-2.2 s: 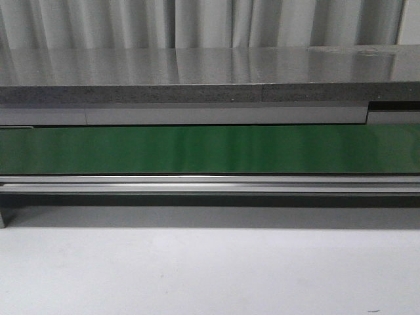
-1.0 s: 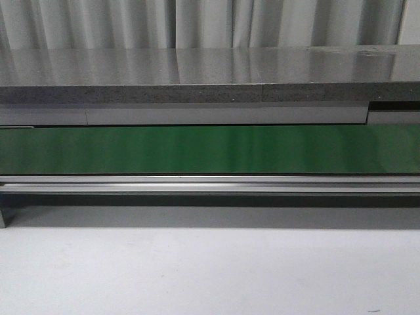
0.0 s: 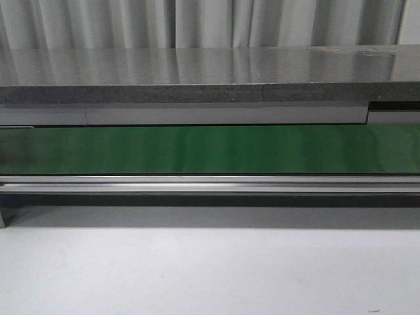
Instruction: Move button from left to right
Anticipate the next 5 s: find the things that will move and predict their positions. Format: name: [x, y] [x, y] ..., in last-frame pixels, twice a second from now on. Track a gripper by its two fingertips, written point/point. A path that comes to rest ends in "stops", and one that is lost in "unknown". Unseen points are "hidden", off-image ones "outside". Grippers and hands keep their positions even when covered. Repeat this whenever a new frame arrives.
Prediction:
black push button with yellow cap: hidden [1, 121] [18, 135] [41, 136] [69, 136] [97, 136] [125, 136] [154, 136] [183, 135] [211, 136] [239, 135]

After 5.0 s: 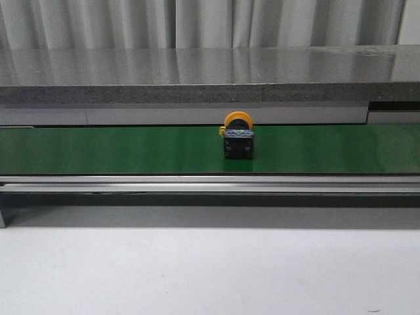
black push button with yellow cap: [238, 135] [269, 135] [298, 135] [329, 135] [356, 134] [364, 114] [413, 31] hidden hidden hidden hidden
robot's right gripper: outside outside [352, 88]/[405, 95] [320, 121]/[368, 125] [320, 142]/[361, 144] [337, 126]/[367, 125] outside outside outside outside outside

